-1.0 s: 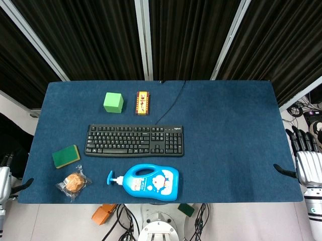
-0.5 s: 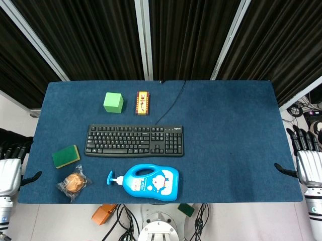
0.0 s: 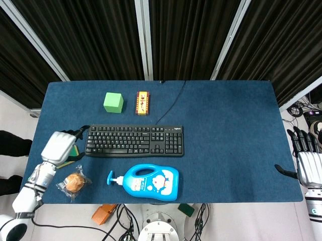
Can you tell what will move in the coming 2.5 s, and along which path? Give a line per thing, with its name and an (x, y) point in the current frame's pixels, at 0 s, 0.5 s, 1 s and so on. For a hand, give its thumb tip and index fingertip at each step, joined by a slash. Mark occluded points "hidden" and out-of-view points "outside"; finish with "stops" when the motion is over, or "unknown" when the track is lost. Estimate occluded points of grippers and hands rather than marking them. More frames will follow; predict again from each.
left robot hand: (84, 154)/(89, 127) (114, 145)/(126, 128) (122, 148)/(132, 133) (127, 150)/(135, 137) (126, 149)/(136, 134) (115, 142)/(128, 122)

